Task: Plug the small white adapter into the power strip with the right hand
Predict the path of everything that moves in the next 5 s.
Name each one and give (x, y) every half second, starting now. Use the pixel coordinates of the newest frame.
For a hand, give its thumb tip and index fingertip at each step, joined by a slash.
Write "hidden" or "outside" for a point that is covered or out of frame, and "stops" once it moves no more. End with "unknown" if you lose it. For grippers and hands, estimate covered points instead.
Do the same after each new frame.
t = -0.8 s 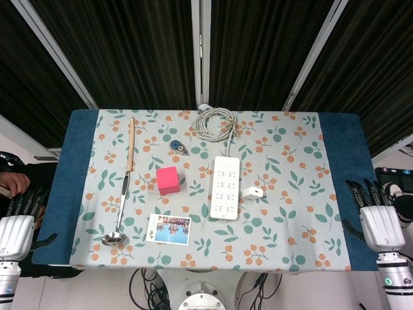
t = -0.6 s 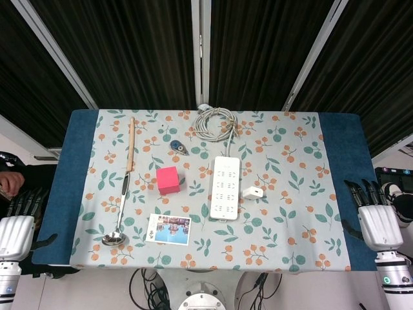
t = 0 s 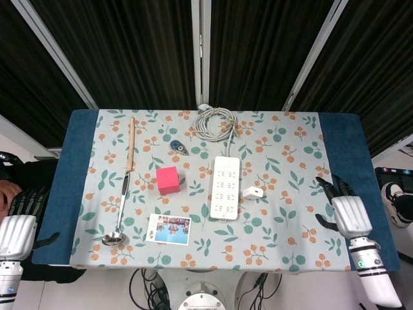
small white adapter: (252, 192) (252, 192) (252, 192) (253, 187) (251, 178) (244, 170) (239, 170) (237, 171) stops
right robot hand: (316, 214)/(316, 177) (270, 203)/(266, 181) (257, 198)/(256, 185) (256, 192)/(254, 180) (254, 183)/(250, 172) (245, 175)/(240, 163) (239, 175)/(235, 162) (237, 175)/(233, 163) (235, 175)/(231, 163) (236, 176)/(232, 164) (238, 176)/(232, 158)

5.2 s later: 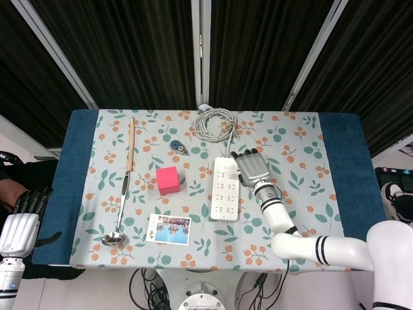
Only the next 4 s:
right robot hand: (239, 176)/(231, 154) (235, 173)/(230, 163) (228, 164)/(226, 162) (222, 163)/(221, 161) (214, 165)/(213, 163) (211, 167)/(210, 165) (216, 163)/(215, 160) (245, 163)/(243, 160) (331, 200)/(334, 163)

